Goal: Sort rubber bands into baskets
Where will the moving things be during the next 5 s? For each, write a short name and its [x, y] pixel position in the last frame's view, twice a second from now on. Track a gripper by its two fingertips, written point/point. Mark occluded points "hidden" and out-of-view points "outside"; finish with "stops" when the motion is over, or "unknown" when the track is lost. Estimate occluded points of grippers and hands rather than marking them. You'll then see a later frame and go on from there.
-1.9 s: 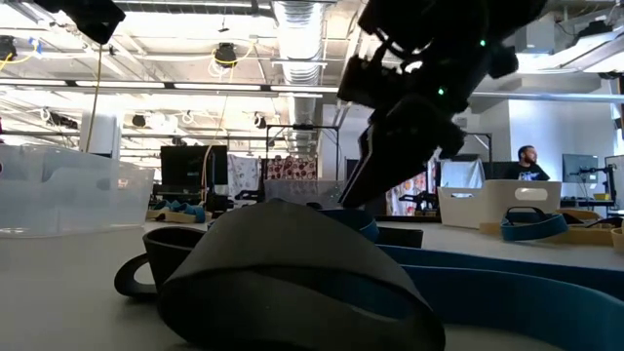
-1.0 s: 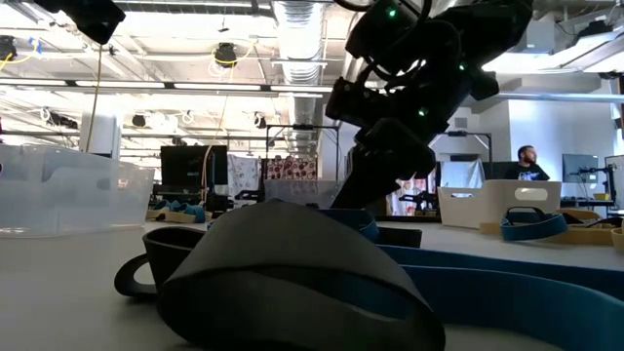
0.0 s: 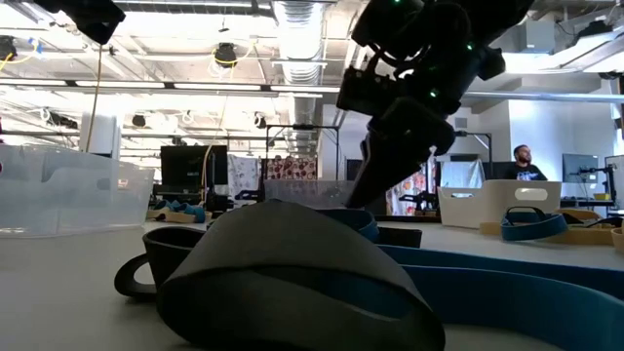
small black rubber band: [349, 214] [356, 208] [364, 203] [391, 162] [457, 141] hidden hidden hidden hidden hidden hidden
robot's right gripper: [350, 209]/[348, 208] [367, 234]/[366, 231] [365, 234]/[365, 234] [384, 176]/[384, 176] [461, 149]/[461, 149] [503, 183]/[503, 183] [505, 191]/[510, 190] [493, 188]/[503, 185] [463, 164]/[471, 164] [434, 146]/[435, 150] [425, 159]/[411, 163]

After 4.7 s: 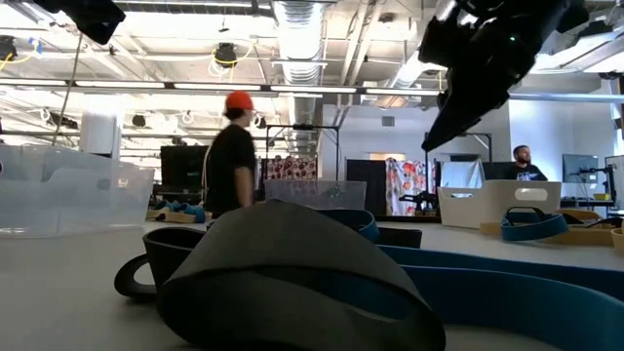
long black rubber band: [375, 237] [375, 237] [375, 237] [375, 237] [375, 237] [375, 227] [374, 214] [372, 201] [382, 147] [396, 103] [413, 105]
blue rubber band: [327, 227] [327, 227] [327, 227] [327, 227] [327, 227] [327, 224] [328, 219] [330, 214] [324, 221] [327, 240] [327, 240]
robot's right gripper: [428, 144]/[424, 150] [424, 170]/[407, 172] [420, 160]/[404, 161] [415, 158]/[402, 160] [414, 208]/[402, 202] [393, 249]/[389, 238] [394, 250]/[394, 250] [388, 180]/[387, 180] [365, 75]/[365, 75] [381, 59]/[381, 59] [416, 75]/[416, 75]

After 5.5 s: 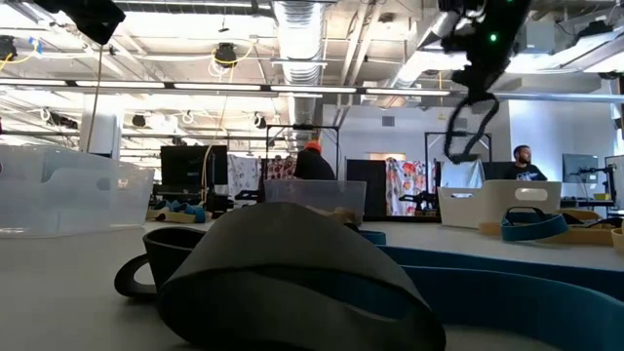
long black rubber band: [471, 128] [487, 167] hidden hidden hidden hidden hidden hidden hidden hidden hidden
small black rubber band: hidden hidden hidden hidden hidden hidden hidden hidden hidden [465, 115] [479, 124]
robot's right gripper: [471, 104]/[471, 103] [495, 156]/[495, 155] [489, 175]/[492, 174] [474, 172]/[485, 169] [402, 137]/[406, 141] [353, 168]/[354, 169] [315, 222]/[318, 218] [301, 239]/[301, 238] [347, 180]/[347, 179] [440, 125]/[440, 124] [489, 117]/[490, 117]

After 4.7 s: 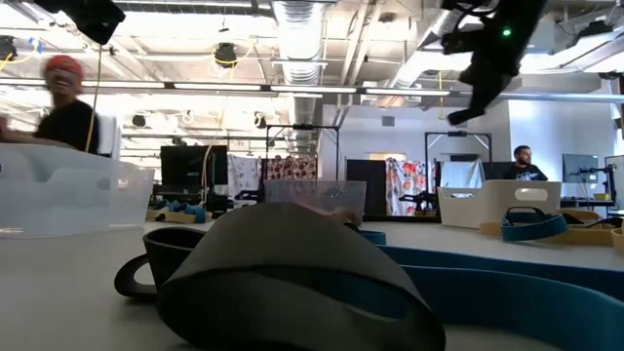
small black rubber band: [465, 115] [487, 131] hidden hidden hidden hidden hidden hidden hidden hidden hidden
robot's left gripper: [124, 20]/[124, 20] [124, 20]/[124, 20] [124, 20]/[124, 20] [124, 20]/[124, 20] [124, 20]/[124, 20] [124, 20]/[124, 20] [124, 20]/[124, 20] [131, 26]/[131, 26] [138, 28]/[138, 28] [143, 40]/[143, 40] [155, 84]/[155, 84]
robot's right gripper: [472, 115]/[472, 115] [493, 132]/[494, 132] [510, 180]/[513, 178] [504, 181]/[510, 176] [495, 181]/[504, 174] [441, 167]/[448, 165] [405, 124]/[406, 128] [346, 154]/[346, 155] [299, 225]/[300, 223] [301, 232]/[301, 232] [341, 151]/[342, 151]

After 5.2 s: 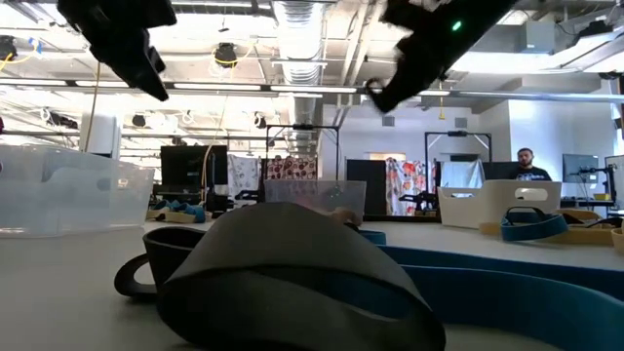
small black rubber band: [379, 95] [419, 116] [458, 137] [489, 158] [486, 177] [484, 189] hidden hidden hidden hidden hidden
blue rubber band: [327, 240] [327, 240] [327, 240] [327, 240] [328, 240] [329, 240] [329, 240] [329, 240] [329, 240] [329, 240] [254, 195]
robot's left gripper: [164, 101]/[164, 101] [200, 120]/[200, 120] [201, 158]/[201, 158] [237, 198]/[235, 199] [267, 236]/[245, 246] [249, 246]/[249, 246] [259, 227]/[259, 227] [255, 130]/[255, 130] [254, 205]/[237, 208] [248, 258]/[243, 260] [238, 181]/[238, 181]
robot's right gripper: [378, 108]/[378, 108] [451, 98]/[451, 98] [478, 133]/[479, 133] [495, 170]/[496, 170] [495, 198]/[496, 197] [491, 201]/[498, 199] [471, 162]/[484, 160] [446, 120]/[453, 124] [430, 114]/[435, 117] [413, 129]/[416, 131] [416, 181]/[418, 175]

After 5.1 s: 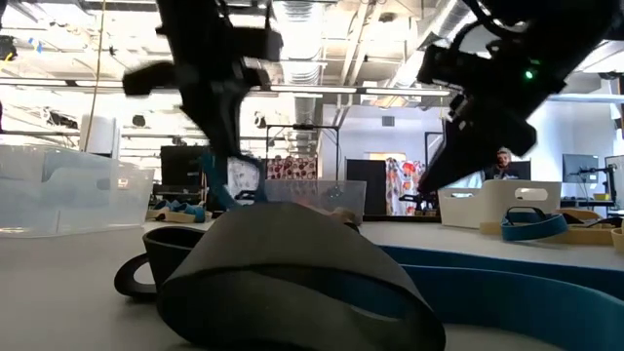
blue rubber band: [235, 184] [166, 155] [97, 125] [63, 172] [43, 194] [33, 199] [23, 205] stops
large blue rubber band: [478, 295] [478, 295] [478, 295] [478, 295] [478, 295] [478, 295] [478, 295] [472, 284] [456, 254] [388, 202] [219, 119]
robot's left gripper: [228, 155]/[228, 155] [136, 80]/[136, 80] [75, 93]/[75, 93] [26, 158]/[26, 158] [100, 144]/[88, 141] [234, 34]/[219, 5] [329, 139]/[305, 126] [421, 258]/[397, 271] [407, 290]/[405, 291] [309, 129]/[309, 129] [179, 52]/[179, 52]
robot's right gripper: [421, 193]/[422, 186] [418, 198]/[420, 188] [420, 197]/[422, 187] [426, 191]/[426, 183] [432, 187]/[430, 180] stops

